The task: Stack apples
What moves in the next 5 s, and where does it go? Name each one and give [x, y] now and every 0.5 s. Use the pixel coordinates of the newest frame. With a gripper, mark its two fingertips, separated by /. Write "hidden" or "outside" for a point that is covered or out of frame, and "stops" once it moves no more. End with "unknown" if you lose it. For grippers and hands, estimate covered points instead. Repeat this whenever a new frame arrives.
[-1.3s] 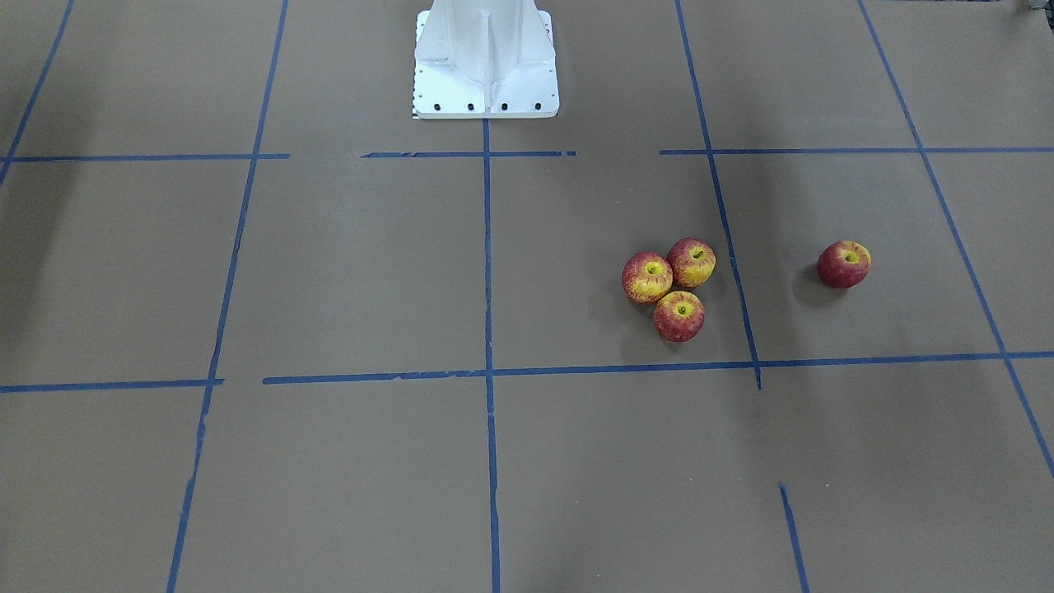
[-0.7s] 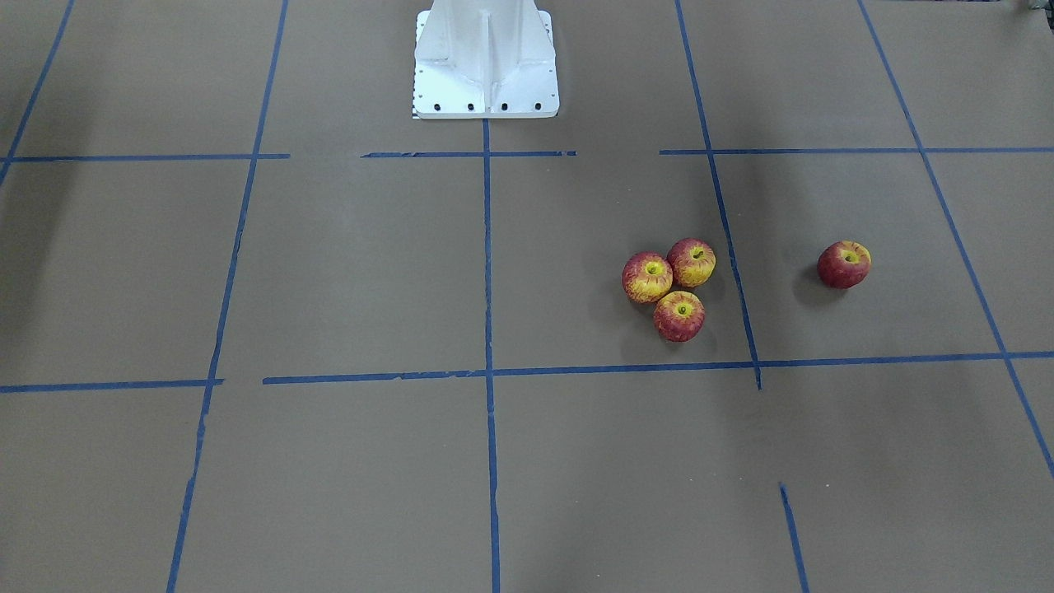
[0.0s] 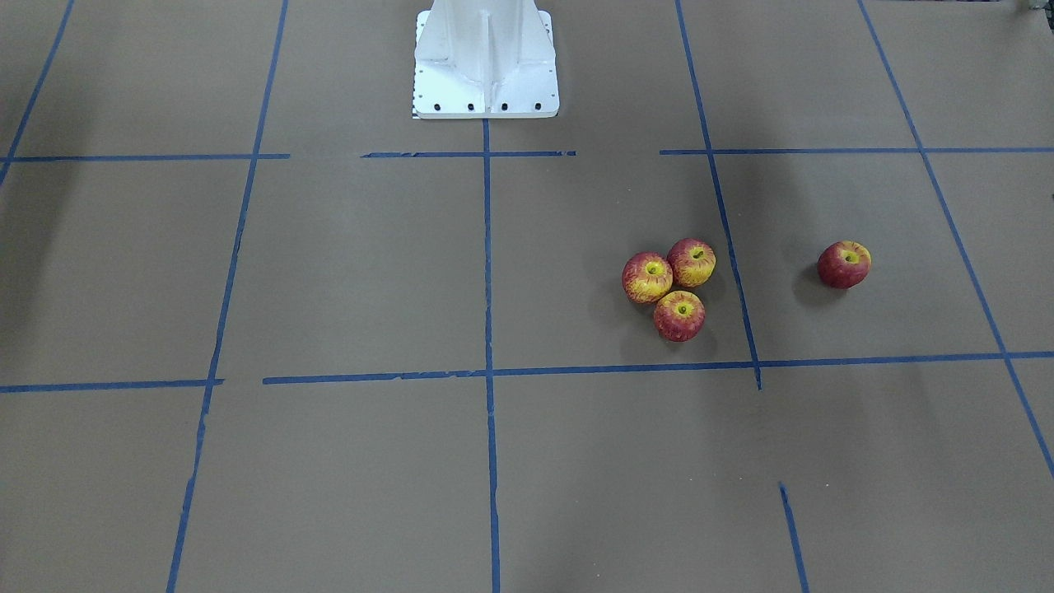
dark red apple: [843, 265] [843, 265] [843, 265] [836, 263] [828, 261] [810, 258] [732, 257] [685, 257] [682, 259] [687, 265] [690, 270]
robot's left gripper: outside/[1052, 203] [957, 246]/[902, 245] [898, 255]/[844, 256] [873, 259]/[819, 259] [861, 265]/[816, 265] [825, 262]/[784, 261] [729, 265]/[689, 265] [694, 257]/[655, 256] [696, 259]/[656, 259] [702, 267]/[663, 267] [703, 271]/[662, 271]

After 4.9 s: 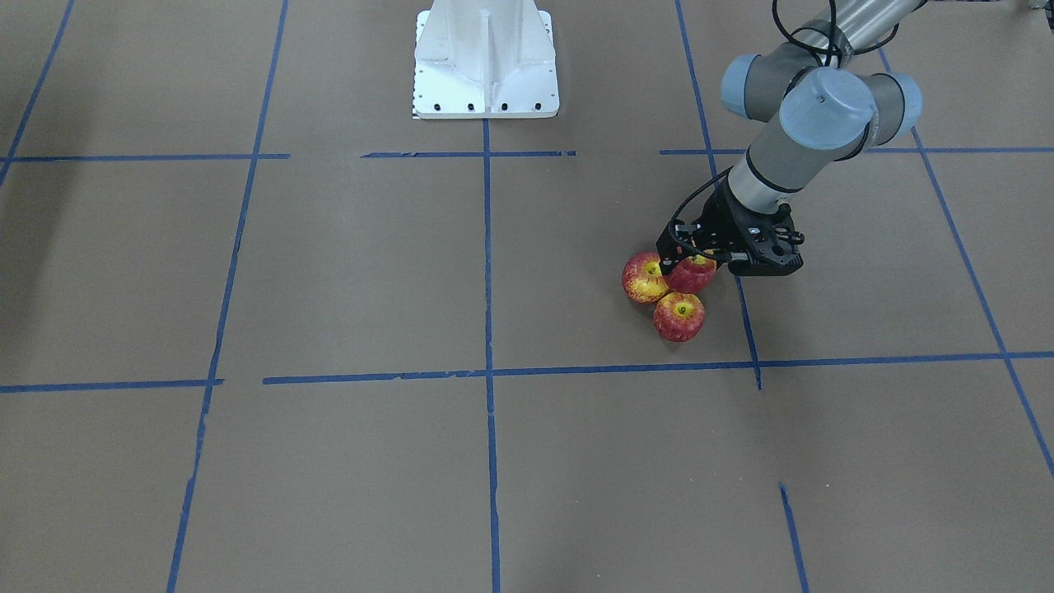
robot's left gripper: [703, 270]/[663, 271] [712, 270]/[660, 270] [787, 276]/[730, 274] [977, 248]/[916, 236] outside outside outside outside outside outside outside

